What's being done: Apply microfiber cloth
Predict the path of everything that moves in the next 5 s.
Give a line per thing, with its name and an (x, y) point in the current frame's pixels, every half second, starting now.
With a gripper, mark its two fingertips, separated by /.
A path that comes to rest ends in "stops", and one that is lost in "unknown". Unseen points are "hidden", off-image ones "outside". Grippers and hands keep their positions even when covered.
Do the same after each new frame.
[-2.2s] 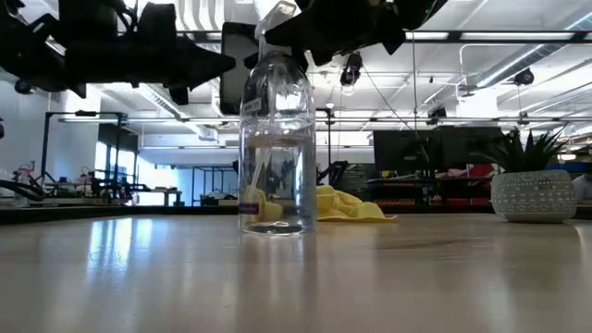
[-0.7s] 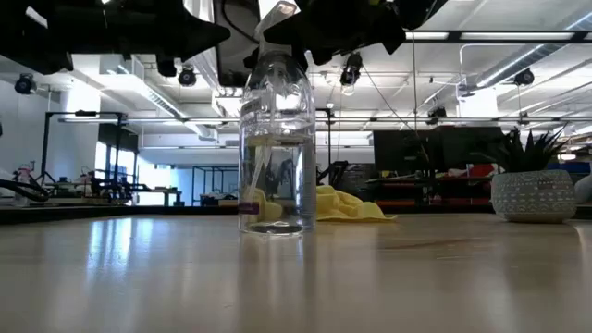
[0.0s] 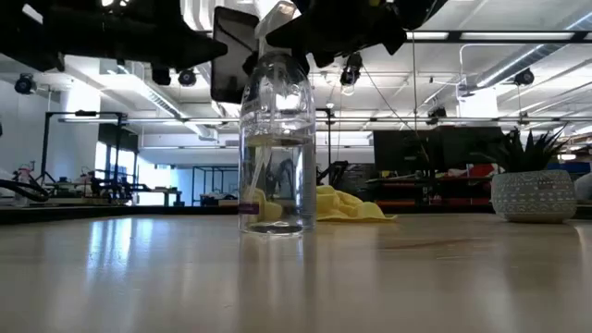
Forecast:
clear spray bottle: (278, 130) (278, 130) (277, 130) (272, 130) (280, 130) (280, 130) (278, 130) (276, 131) (274, 131) (322, 127) (370, 123)
smartphone with pink case: (234, 56) (233, 64) (231, 67) (224, 46) (219, 38) (224, 45) (228, 82) (228, 75) (231, 55) (225, 70) (219, 86)
left gripper: (228, 48)/(225, 51) (228, 55)/(225, 58) (226, 57)/(224, 60) (217, 38)/(214, 41) (212, 31)/(210, 35) (217, 40)/(216, 45) (231, 75)/(228, 84) (232, 68)/(229, 77) (234, 49)/(232, 57) (224, 64)/(223, 72) (215, 79)/(214, 86)
right gripper: (265, 39)/(243, 68) (264, 40)/(241, 74) (262, 43)/(239, 78) (260, 45)/(237, 74) (262, 38)/(247, 63) (261, 39)/(247, 63) (259, 37)/(248, 66) (255, 43)/(249, 66) (255, 46)/(250, 65) (295, 46)/(298, 64) (335, 46)/(346, 63)

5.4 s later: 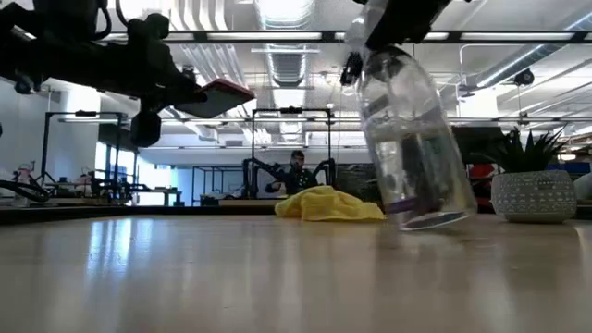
clear spray bottle: (409, 120) (418, 122) (427, 124) (427, 124) (427, 124) (427, 124) (427, 124) (427, 124) (468, 120) (476, 119) (476, 119)
smartphone with pink case: (215, 99) (216, 99) (217, 99) (218, 100) (218, 100) (218, 101) (217, 102) (216, 107) (216, 108) (216, 118) (216, 129)
left gripper: (207, 91)/(207, 98) (209, 91)/(209, 99) (211, 92)/(210, 100) (211, 92)/(210, 100) (210, 93)/(210, 100) (210, 94)/(210, 101) (211, 96)/(210, 102) (211, 101)/(209, 107) (211, 102)/(209, 107) (210, 110)/(208, 116) (209, 121)/(207, 127)
right gripper: (367, 45)/(384, 62) (395, 45)/(404, 63) (423, 44)/(424, 65) (431, 30)/(444, 31) (364, 23)/(375, 22) (322, 55)/(326, 51) (309, 110)/(306, 103) (330, 145)/(327, 141) (384, 181)/(377, 176) (370, 192)/(364, 186) (338, 196)/(334, 189)

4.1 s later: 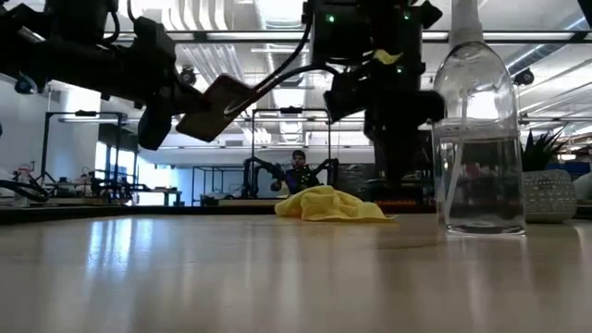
smartphone with pink case: (216, 108) (216, 120) (216, 132) (217, 133) (218, 133) (215, 137) (220, 131) (233, 144) (237, 163) (236, 167) (231, 185)
yellow microfiber cloth: (331, 205) (330, 206) (329, 206) (306, 208) (255, 210) (233, 210) stops
left gripper: (211, 102)/(209, 107) (210, 112)/(208, 118) (209, 123)/(207, 129) (211, 124)/(208, 130) (212, 122)/(209, 129) (211, 122)/(209, 128) (213, 122)/(210, 126) (226, 137)/(223, 142) (232, 161)/(229, 167) (234, 156)/(231, 164) (227, 169)/(223, 182)
right gripper: (395, 189)/(388, 183) (363, 192)/(358, 187) (332, 196)/(328, 190) (290, 208)/(286, 199) (232, 210)/(219, 200) (194, 168)/(184, 160) (214, 108)/(208, 99) (227, 154)/(219, 144) (234, 174)/(226, 166) (226, 193)/(220, 185) (214, 199)/(207, 191)

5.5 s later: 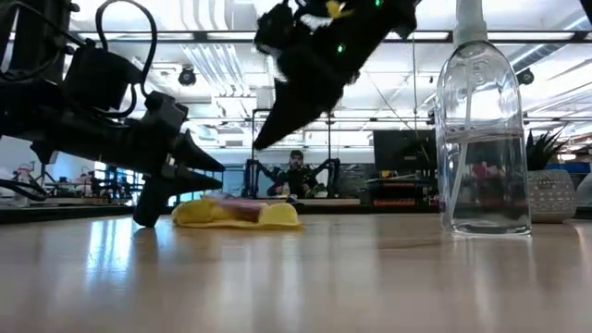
smartphone with pink case: (236, 205) (240, 209) (240, 209) (240, 209) (240, 209) (240, 209) (240, 209) (247, 208) (248, 209) (247, 206) (246, 194)
left gripper: (226, 169)/(223, 185) (221, 143)/(222, 160) (219, 127)/(219, 132) (220, 129)/(219, 132) (220, 130)/(219, 133) (228, 142)/(226, 146) (228, 166)/(226, 170) (224, 194)/(217, 200) (225, 205)/(215, 213) (225, 205)/(216, 214) (226, 200)/(218, 210)
right gripper: (257, 150)/(253, 145) (271, 162)/(267, 157) (265, 160)/(262, 155) (264, 157)/(260, 153) (265, 157)/(261, 153) (265, 157)/(261, 153) (252, 152)/(249, 148) (251, 175)/(246, 170) (261, 205)/(252, 196) (257, 213)/(248, 200) (252, 200)/(244, 188)

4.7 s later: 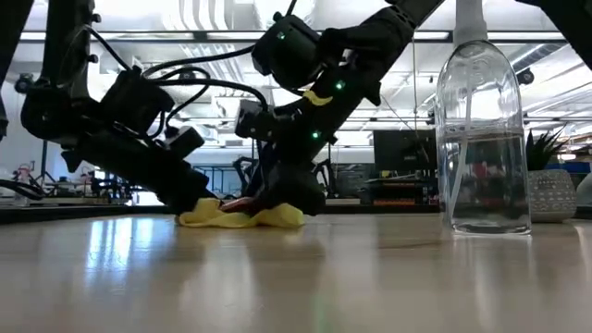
smartphone with pink case: (248, 204) (244, 188) (244, 154) (248, 129) (256, 128) (265, 148) (274, 168) (276, 192) (277, 206) (275, 207) (258, 209)
yellow microfiber cloth: (240, 216) (239, 213) (239, 213) (239, 213) (244, 212) (257, 211) (269, 209) (273, 212) (274, 214) (274, 214) (267, 214)
left gripper: (225, 204)/(216, 214) (228, 197)/(218, 207) (214, 184)/(208, 190) (202, 186)/(197, 193) (203, 197)/(195, 207) (216, 184)/(211, 191) (230, 171)/(226, 176) (230, 172)/(226, 177) (228, 175)/(225, 180) (226, 199)/(219, 205) (221, 205)/(212, 216)
right gripper: (252, 212)/(244, 199) (253, 191)/(244, 180) (252, 139)/(245, 131) (259, 98)/(252, 91) (269, 94)/(261, 88) (267, 125)/(260, 117) (266, 155)/(259, 147) (273, 142)/(268, 137) (292, 159)/(287, 154) (302, 207)/(295, 200) (291, 205)/(286, 198)

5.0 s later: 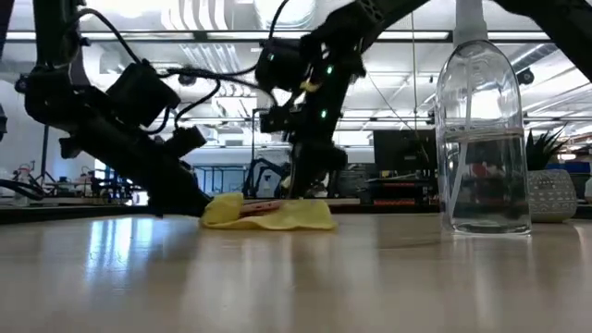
smartphone with pink case: (258, 209) (255, 209) (252, 208) (252, 208) (252, 208) (250, 208) (256, 206) (245, 199) (269, 177) (292, 156) (312, 163)
yellow microfiber cloth: (267, 214) (254, 213) (242, 212) (233, 212) (228, 213) (228, 213) (231, 212) (233, 211) stops
left gripper: (221, 205)/(212, 216) (213, 205)/(203, 218) (206, 205)/(195, 219) (203, 204)/(190, 221) (179, 187)/(174, 192) (167, 205)/(155, 213) (176, 205)/(164, 214) (177, 206)/(165, 214) (216, 194)/(207, 200) (255, 181)/(249, 186) (278, 202)/(261, 212)
right gripper: (291, 205)/(286, 198) (288, 203)/(282, 196) (284, 200)/(279, 195) (281, 200)/(276, 195) (280, 198)/(275, 192) (265, 214)/(252, 205) (275, 213)/(260, 205) (275, 203)/(263, 196) (291, 183)/(283, 175) (307, 163)/(303, 154) (326, 171)/(322, 161)

